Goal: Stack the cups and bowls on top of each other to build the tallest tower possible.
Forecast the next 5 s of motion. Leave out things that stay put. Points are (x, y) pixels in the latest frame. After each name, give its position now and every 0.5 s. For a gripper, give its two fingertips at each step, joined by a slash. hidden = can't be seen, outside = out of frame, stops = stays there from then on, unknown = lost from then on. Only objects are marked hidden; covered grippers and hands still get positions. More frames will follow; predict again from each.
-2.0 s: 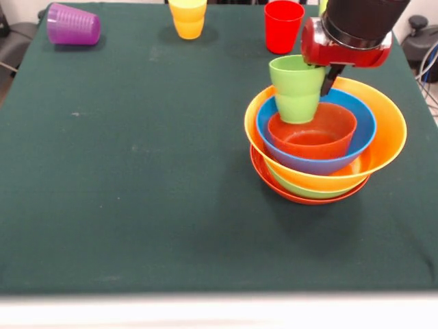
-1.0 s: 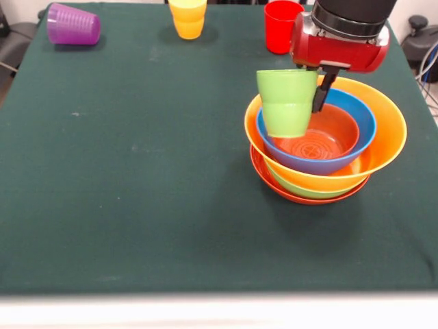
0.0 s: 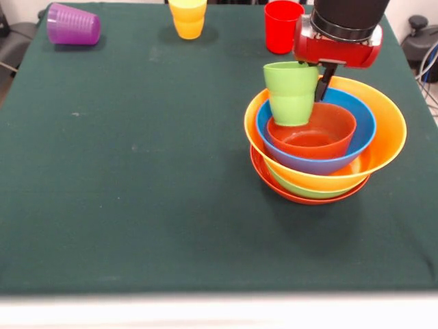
green ridged cup: (291, 93) (295, 95) (318, 121) (319, 126) (315, 125) (308, 121) (315, 119) stops
small red bowl: (311, 134) (311, 134) (313, 135) (315, 136) (315, 136) (315, 136) (315, 136) (324, 134) (328, 134) stops
blue bowl: (316, 131) (316, 131) (316, 131) (317, 131) (317, 131) (317, 131) (317, 131) (326, 130) (330, 130) stops
gripper: (316, 100)/(316, 100) (327, 113)/(327, 113) (346, 134)/(346, 134) (343, 136)/(343, 136) (335, 134)/(335, 134) (330, 129)/(330, 129) (338, 129)/(338, 129) (352, 132)/(325, 127) (349, 130)/(322, 125) (349, 124)/(321, 119) (371, 81)/(341, 76)

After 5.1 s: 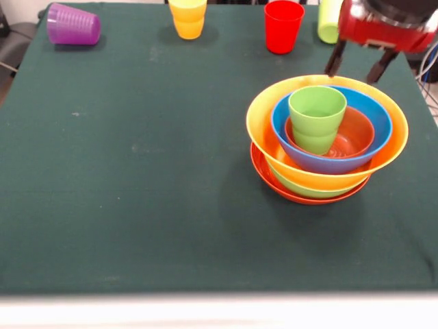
gripper: (365, 90)/(335, 85) (384, 56)/(351, 50) (357, 6)/outside outside outside outside (286, 14)/(262, 7) (283, 26)/(260, 20) (281, 30)/(259, 25) (291, 7)/(267, 2) outside

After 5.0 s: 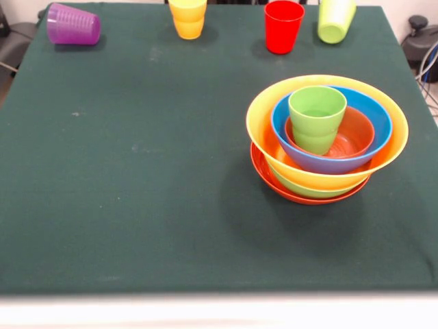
red cup: (283, 27) (283, 27) (283, 27) (283, 27) (283, 27) (283, 27) (284, 26) (291, 22) (298, 7) (317, 6) (351, 6)
gripper: (305, 1)/outside (306, 8)/(283, 5) (300, 11)/(277, 8) (288, 20)/(267, 17) (278, 24)/(258, 21) (270, 29)/(258, 27) (267, 30)/(267, 30) (279, 20)/(279, 20) (281, 2)/(281, 2) (303, 9)/(303, 9) (335, 4)/(335, 4)

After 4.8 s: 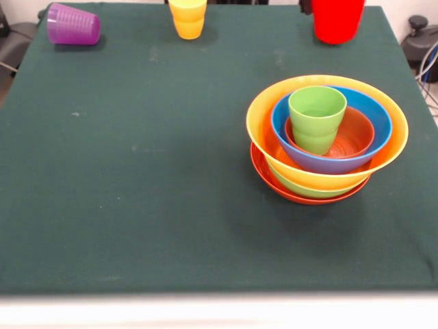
red cup: (339, 9) (365, 3) (381, 1) (376, 7) (357, 24) (329, 41) (283, 59) (276, 60) (278, 56) (286, 49) (296, 49)
gripper: (320, 11)/(320, 11) outside outside (351, 5)/(351, 5) (331, 32)/(331, 32) (305, 54)/(305, 54) (259, 71)/(259, 71) (248, 73)/(248, 73) (254, 68)/(254, 68) (266, 60)/(266, 60) (274, 59)/(274, 59)

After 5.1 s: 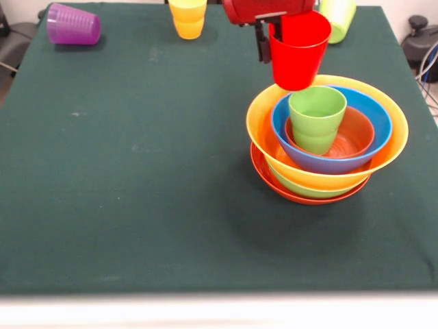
red cup: (298, 49) (319, 57) (329, 62) (333, 66) (328, 78) (322, 99) (320, 105) stops
gripper: (278, 60)/(278, 60) (297, 69)/(297, 69) (311, 72)/(311, 72) (314, 75)/(314, 75) (308, 76)/(308, 76) (323, 74)/(293, 79) (323, 75)/(292, 80) (298, 51)/(267, 55) outside outside outside

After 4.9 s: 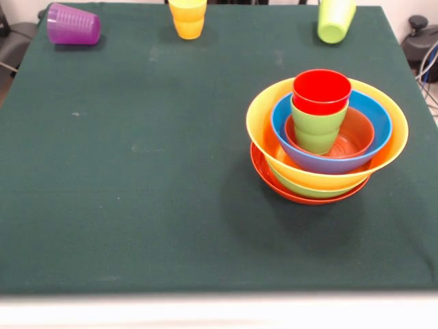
yellow cup: (188, 16) (188, 16) (188, 16) (188, 16) (188, 16) (188, 16) (188, 16) (186, 16) (184, 17) (183, 21) (191, 41)
gripper: outside outside outside outside outside outside outside (192, 10)/(192, 10) (197, 16)/(177, 16) (196, 16)/(175, 16) (192, 12)/(170, 10)

